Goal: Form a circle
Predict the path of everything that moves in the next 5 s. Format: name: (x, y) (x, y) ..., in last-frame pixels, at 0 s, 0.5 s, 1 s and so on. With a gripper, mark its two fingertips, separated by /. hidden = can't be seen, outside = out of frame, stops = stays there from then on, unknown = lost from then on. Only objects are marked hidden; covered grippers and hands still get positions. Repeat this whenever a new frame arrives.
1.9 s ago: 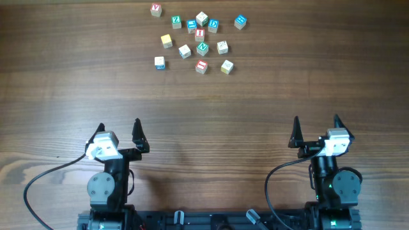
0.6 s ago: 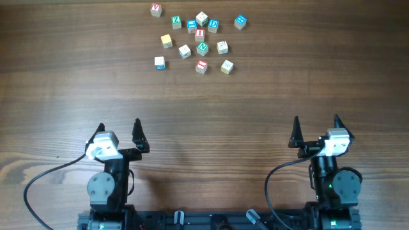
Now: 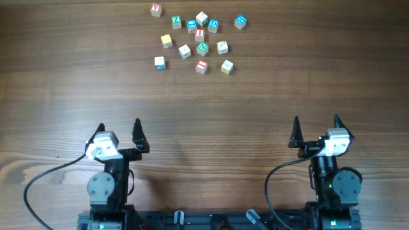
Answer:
robot's left gripper: (103, 124)/(136, 120) (101, 122)/(135, 118) (91, 122)/(130, 120) (59, 88)/(108, 84) (124, 39)/(155, 34) (146, 58)/(163, 54) (158, 65)/(168, 65) (157, 61)/(167, 60) (159, 63)/(165, 62) (160, 65)/(168, 63) (199, 100)/(206, 99)

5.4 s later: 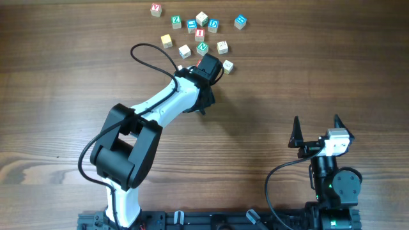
red letter I block: (201, 66) (201, 66) (201, 66) hidden hidden hidden (199, 72) (197, 73) (207, 89) (215, 104) (211, 104)
robot's left gripper: (192, 103)/(200, 101) (188, 104)/(202, 100) (191, 103)/(200, 100) (185, 102)/(201, 96) (186, 41)/(193, 39) (190, 61)/(206, 57) (189, 70)/(203, 67) (193, 69)/(199, 68) (205, 80)/(211, 80) (216, 97)/(222, 99) (210, 96)/(217, 97)

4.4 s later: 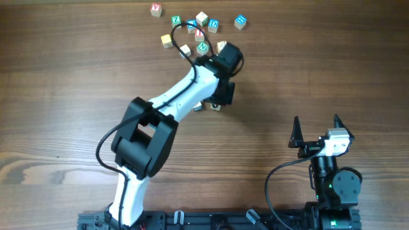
red letter I block: (216, 104) (211, 104) (208, 103) stops
robot's left gripper: (215, 97)/(221, 98) (211, 95)/(218, 97) (206, 95)/(215, 97) (206, 94)/(214, 96) (205, 95)/(213, 98) (205, 96)/(213, 98) (204, 96)/(213, 99) (204, 94)/(215, 97) (199, 72)/(211, 75) (181, 83)/(199, 82) (170, 89)/(187, 82)

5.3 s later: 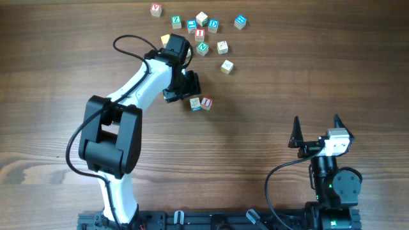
robot's left gripper: (180, 97)/(198, 92) (185, 99)/(198, 96) (184, 99)/(198, 96) (182, 99)/(198, 95) (186, 100)/(199, 96) (187, 100)/(198, 97) (185, 100)/(198, 96) (152, 87)/(175, 73) (128, 91)/(150, 73) stops
robot's right gripper: (297, 117)/(334, 115) (297, 117)/(334, 115) (297, 117)/(334, 115) (297, 117)/(334, 115) (297, 117)/(334, 115) (297, 117)/(334, 115) (297, 117)/(334, 115) (297, 117)/(334, 115) (297, 117)/(334, 115) (298, 116)/(335, 114) (304, 95)/(345, 89)

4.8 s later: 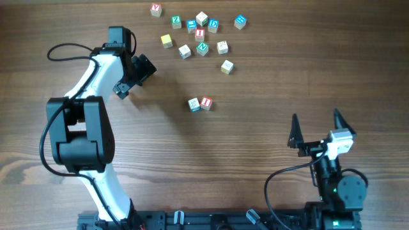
white block with yellow side: (227, 67) (227, 67) (227, 67) (227, 67) hidden (233, 75) (228, 93) (222, 104) hidden hidden hidden
robot's right gripper: (295, 114)/(333, 109) (304, 19)/(346, 13) (245, 25)/(271, 28) (223, 54)/(241, 60) (223, 63)/(236, 68) (229, 70)/(236, 71) (224, 92)/(231, 92) (212, 109)/(219, 109) (217, 117)/(225, 117) (210, 123)/(217, 123) (206, 118)/(218, 119)

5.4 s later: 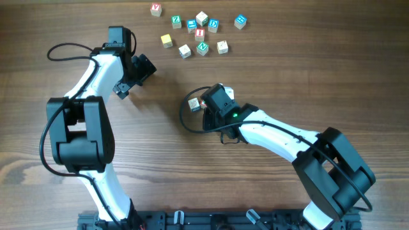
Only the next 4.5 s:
robot's right gripper: (209, 119)/(216, 119) (211, 116)/(219, 117) (210, 117)/(217, 117) (209, 116)/(216, 116) (209, 115)/(216, 116) (210, 116)/(217, 116) (208, 116)/(220, 116) (206, 106)/(219, 106) (232, 115)/(232, 115) (229, 115)/(229, 116)

